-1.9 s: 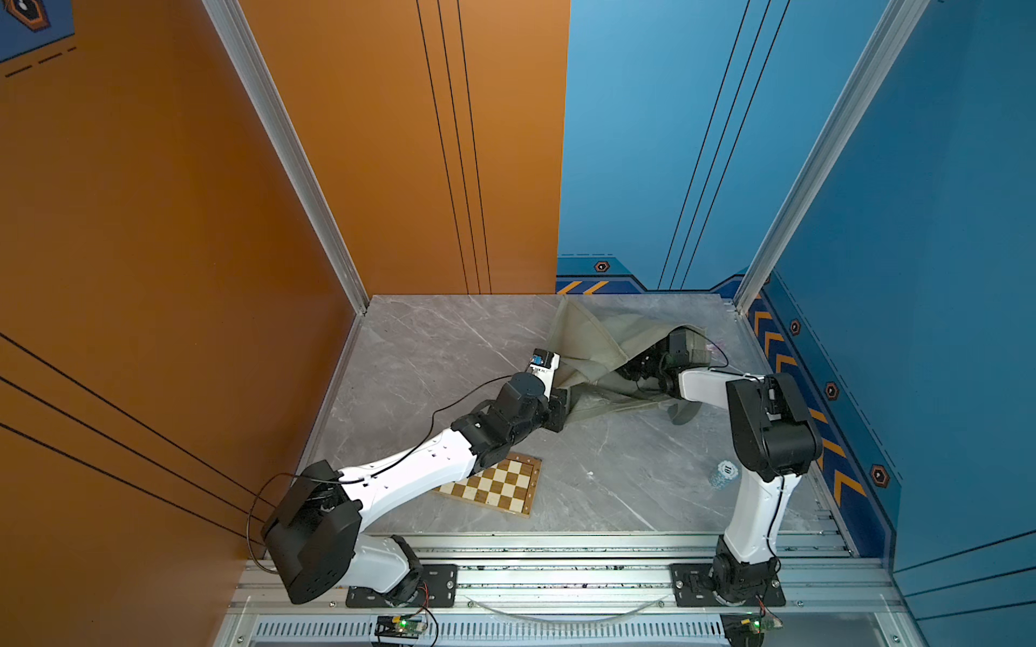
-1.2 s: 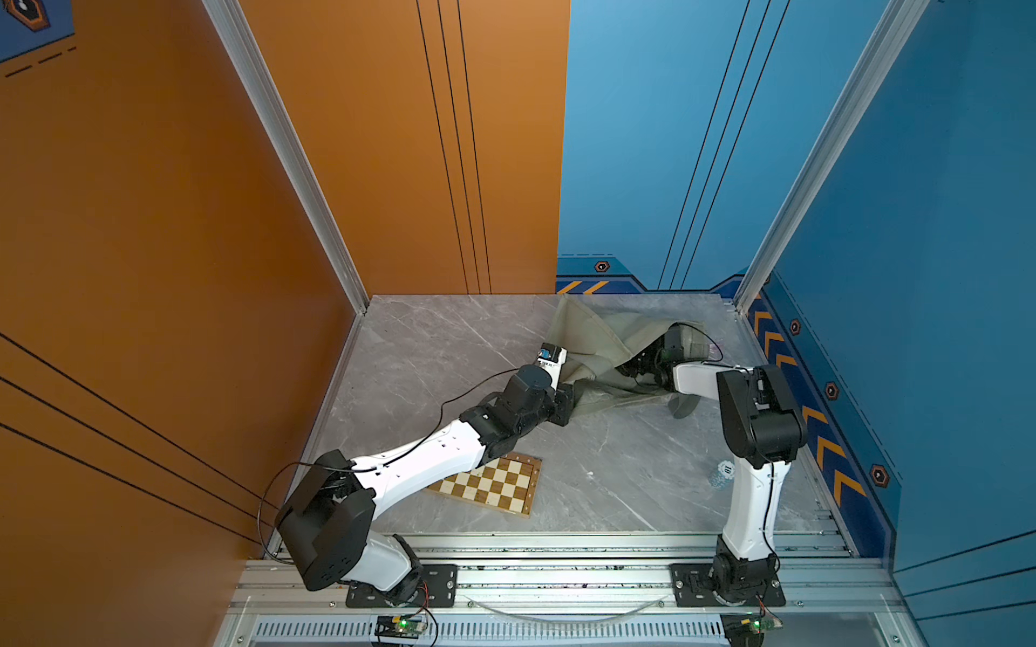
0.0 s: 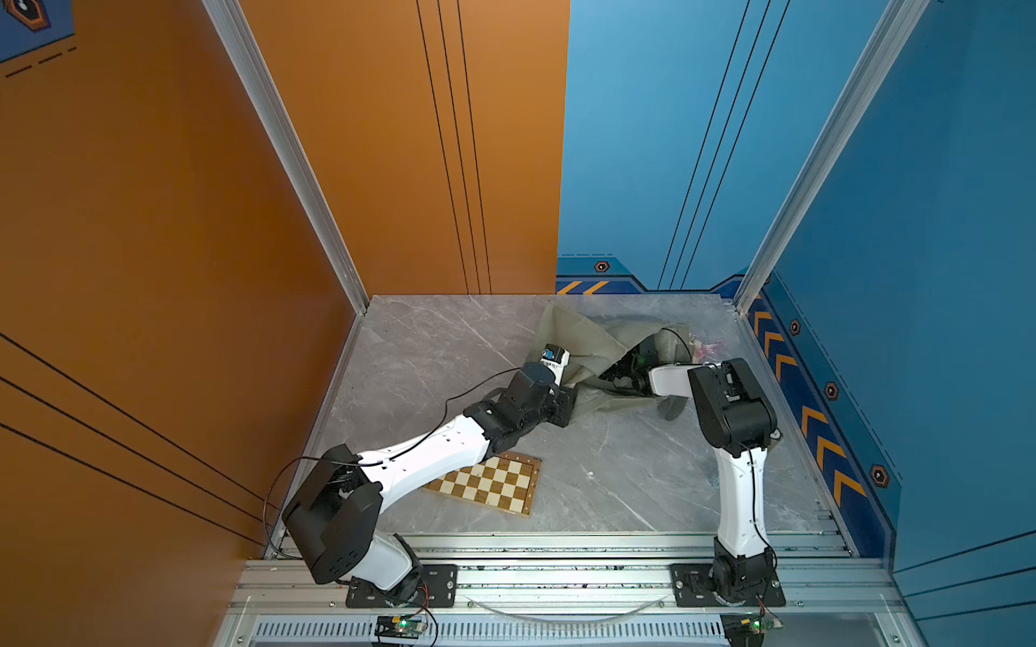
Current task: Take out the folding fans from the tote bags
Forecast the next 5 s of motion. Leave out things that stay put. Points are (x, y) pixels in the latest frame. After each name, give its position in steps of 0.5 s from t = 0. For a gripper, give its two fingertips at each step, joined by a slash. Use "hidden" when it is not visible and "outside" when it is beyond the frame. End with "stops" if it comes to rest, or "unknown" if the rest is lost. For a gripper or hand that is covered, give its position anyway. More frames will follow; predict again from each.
olive green tote bag: (610, 357) (605, 352) (595, 345) (574, 349) (544, 359) (515, 369) (533, 377) stops
grey bamboo folding fan: hidden hidden (585, 326) (606, 322) (632, 322) (659, 322) (635, 353) (625, 366) stops
robot's left gripper: (571, 392)/(572, 393) (562, 388)/(564, 389) (558, 325)/(559, 325) (553, 332)/(554, 332) (487, 321)/(489, 321) (483, 318)/(485, 318) (503, 342)/(505, 342) (516, 349)/(518, 349) (525, 353)/(527, 353) (534, 357)/(536, 357) (534, 362)/(536, 362)
robot's right gripper: (573, 352)/(580, 361) (576, 358)/(577, 359) (572, 340)/(573, 340) (624, 301)/(626, 301) (691, 260)/(691, 261) (658, 322)/(659, 323) (651, 353)/(661, 364) (636, 342)/(644, 351) (587, 411)/(596, 412) (576, 422)/(588, 419) (557, 439)/(570, 431)

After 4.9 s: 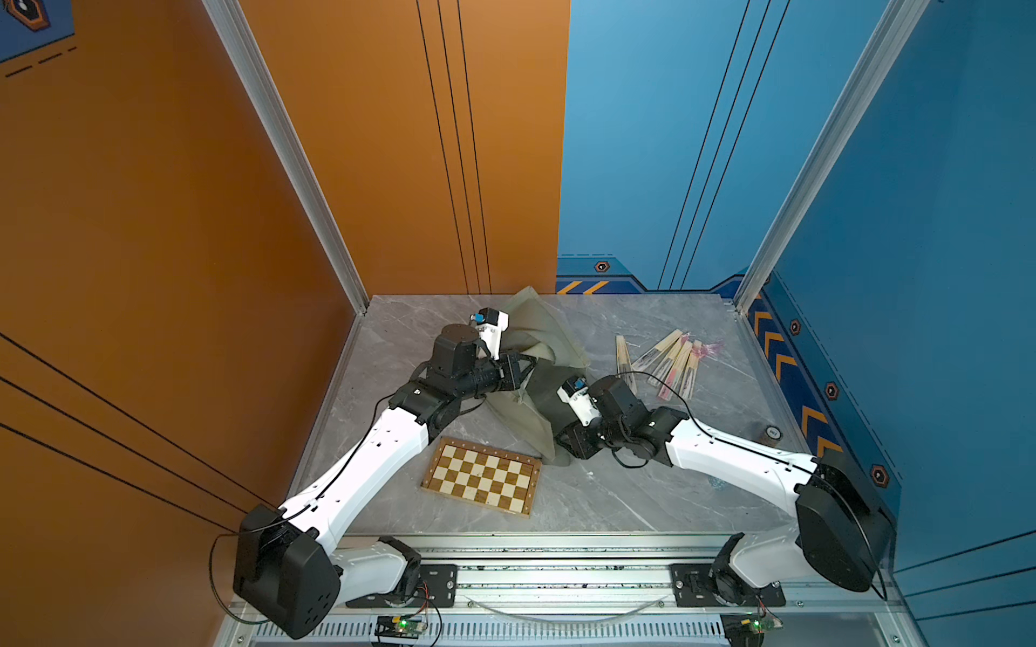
olive green tote bag: (539, 378) (537, 375) (524, 374) (508, 372) (503, 367) (508, 362) (509, 361) (519, 362) (547, 360) (555, 363) (543, 365)
robot's left gripper: (535, 362)/(536, 361) (536, 360)/(537, 360) (523, 384)/(525, 384) (519, 392)/(520, 392) (505, 381)/(506, 380) (518, 372)/(519, 370) (520, 362)/(521, 361) (518, 352)/(518, 351) (525, 360)/(525, 359) (539, 370)/(539, 369) (538, 380)/(538, 379)
robot's right gripper: (557, 440)/(569, 433) (548, 410)/(565, 405) (528, 401)/(544, 401) (506, 393)/(523, 399) (500, 403)/(516, 404) (496, 401)/(514, 395) (502, 387)/(520, 386) (524, 388)/(542, 388) (563, 369)/(584, 371) (547, 360)/(565, 366) (524, 377)/(545, 378)

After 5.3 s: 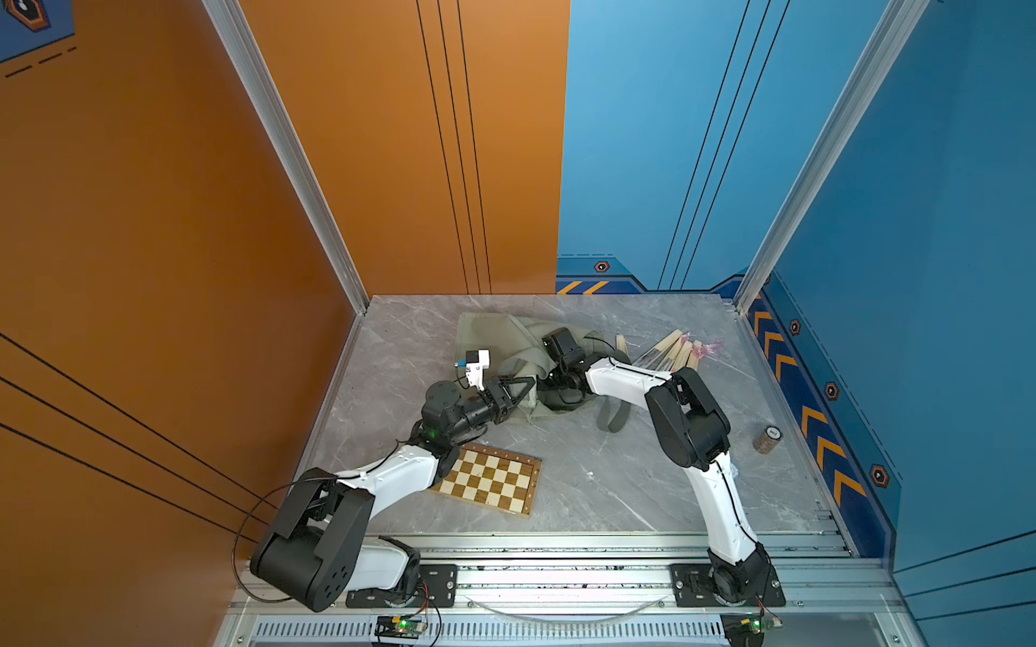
olive green tote bag: (534, 366) (541, 369) (557, 362) (568, 353) (575, 344) stops
purple bamboo folding fan: hidden (544, 388) (561, 375) (595, 370) (640, 372) (681, 385) stops
robot's left gripper: (535, 383)/(535, 382) (529, 389)/(530, 388) (543, 375)/(543, 374) (552, 351)/(552, 350) (549, 336)/(549, 335) stops
robot's right gripper: (520, 380)/(540, 379) (544, 381)/(547, 381) (565, 372)/(566, 372) (594, 376)/(595, 376) (652, 392)/(653, 392) (696, 397)/(697, 397) (690, 382)/(699, 388) (668, 351)/(682, 361) (588, 374)/(601, 378) (580, 384)/(596, 383) (568, 391)/(584, 387)

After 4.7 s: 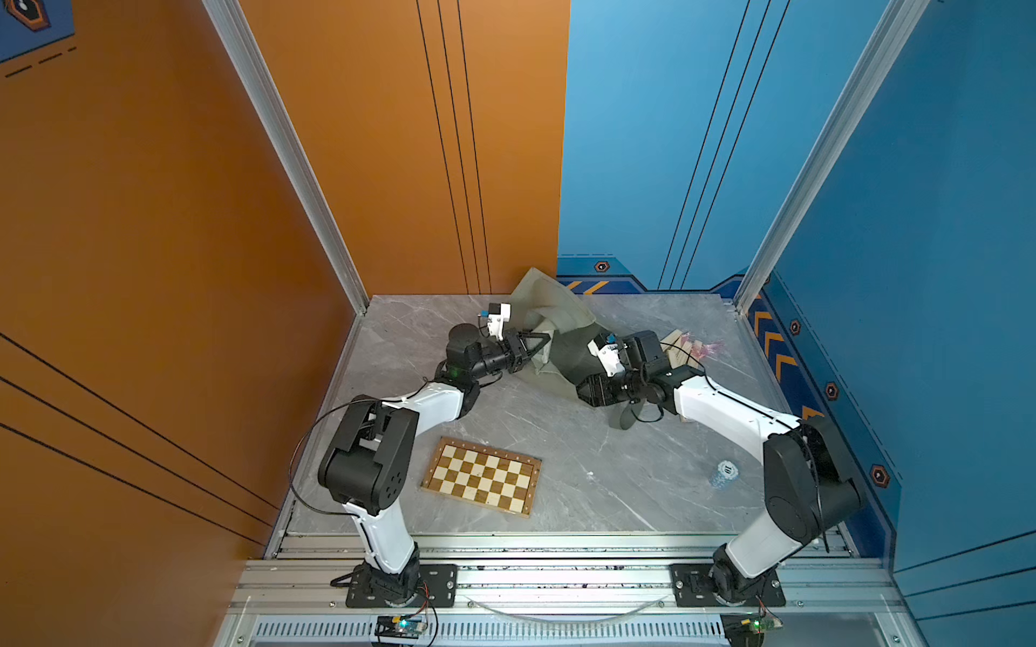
olive green tote bag: (575, 341) (573, 339) (568, 339) (562, 343) (541, 352) (526, 367) (537, 358) (582, 347) (605, 345) (601, 343) (596, 338)
robot's left gripper: (550, 339)/(550, 338) (553, 335)/(553, 334) (554, 348)/(554, 347) (556, 345)/(556, 344) (543, 370)/(544, 369) (518, 390)/(519, 389) (516, 371)/(516, 370) (555, 341)/(555, 340) (573, 328)/(573, 327) (574, 340)/(574, 339) (573, 351)/(574, 351)
robot's right gripper: (574, 392)/(590, 389) (562, 388)/(577, 387) (554, 368)/(569, 374) (545, 352)/(558, 364) (518, 352)/(533, 364) (494, 371)/(513, 378) (521, 385)/(544, 383) (597, 377)/(623, 378) (607, 336)/(631, 347) (575, 338)/(594, 354) (564, 323)/(579, 343)

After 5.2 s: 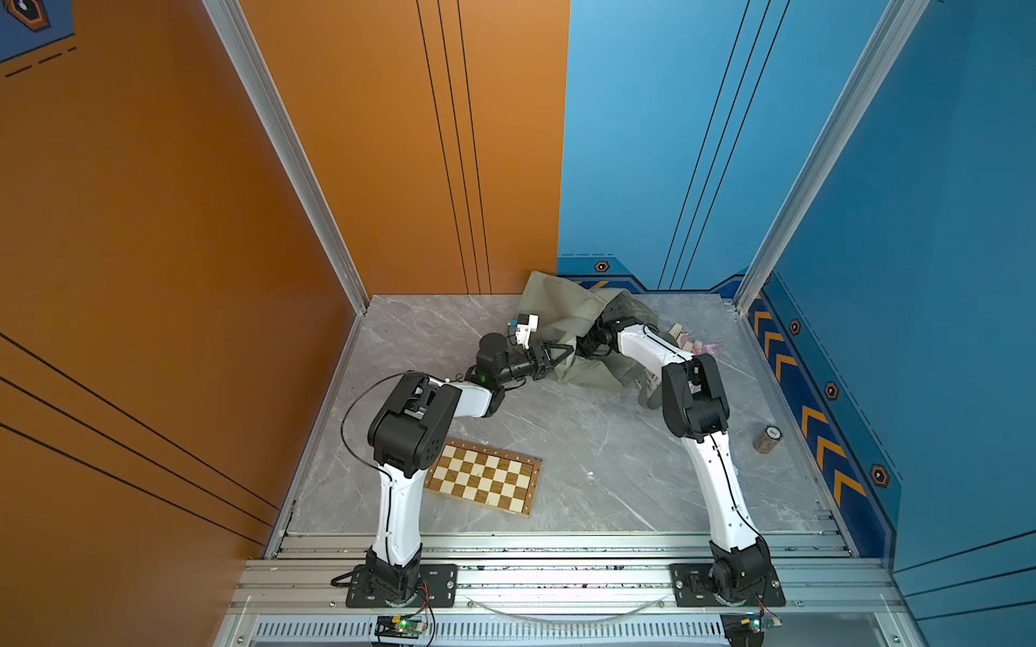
olive green tote bag: (594, 335) (591, 335) (596, 343) (598, 340) (596, 336) (593, 335) (590, 336) (593, 341) (597, 346) (601, 350) (604, 354)
robot's left gripper: (574, 351)/(574, 351) (575, 353)/(576, 352) (559, 353)/(560, 352) (559, 360)/(560, 359) (565, 359)/(566, 359) (570, 361)/(571, 360) (559, 358)/(560, 358) (564, 366)/(566, 366) (572, 374)/(573, 374) (573, 374)/(574, 374) (571, 364)/(573, 364)
robot's right gripper: (561, 322)/(575, 341) (560, 334)/(568, 342) (582, 349)/(585, 352) (568, 329)/(575, 343) (557, 314)/(566, 331) (556, 325)/(565, 339) (562, 337)/(569, 344) (568, 343)/(573, 348) (564, 343)/(568, 347) (579, 369)/(580, 369) (594, 377)/(594, 377)

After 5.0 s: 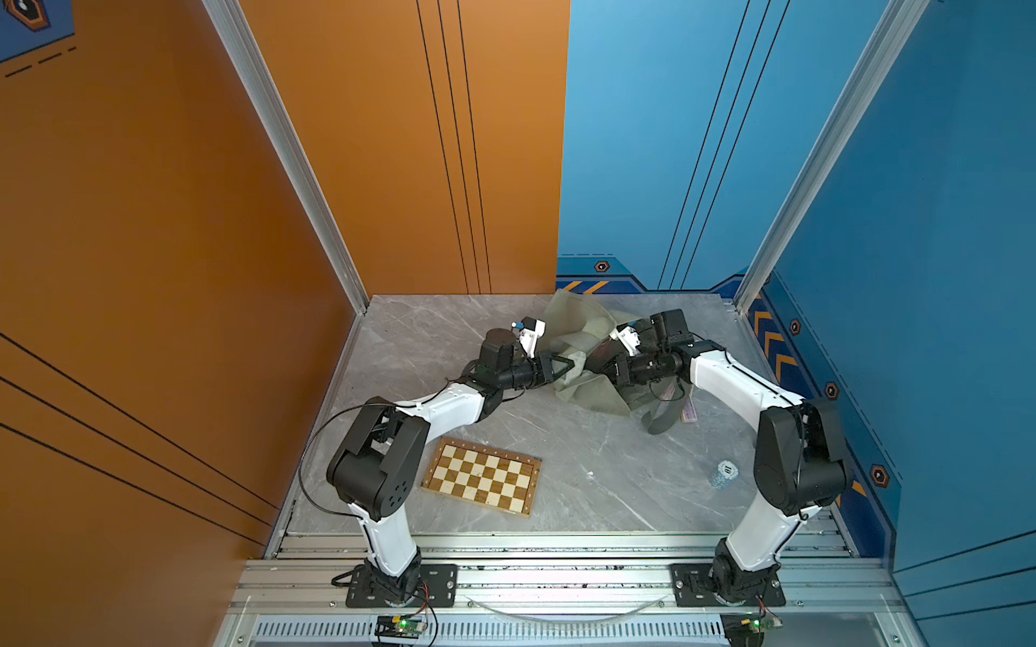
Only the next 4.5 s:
olive green tote bag: (604, 354) (596, 352) (589, 350) (585, 346) (587, 343) (586, 337) (586, 332) (591, 332) (596, 337) (601, 343)
robot's left gripper: (572, 364)/(573, 364) (571, 374)/(572, 373) (579, 383)/(580, 382) (595, 359)/(596, 359) (588, 355)/(592, 354) (588, 322)/(589, 321) (603, 282)/(603, 281) (594, 283)/(594, 282) (599, 292)/(599, 291) (596, 301)/(596, 300)
robot's right gripper: (594, 377)/(594, 377) (594, 374)/(606, 378) (580, 346)/(594, 359) (567, 328)/(577, 342) (568, 351)/(583, 359) (566, 383)/(582, 384) (567, 388)/(583, 384) (583, 370)/(603, 364) (576, 340)/(598, 335) (579, 333)/(603, 335)

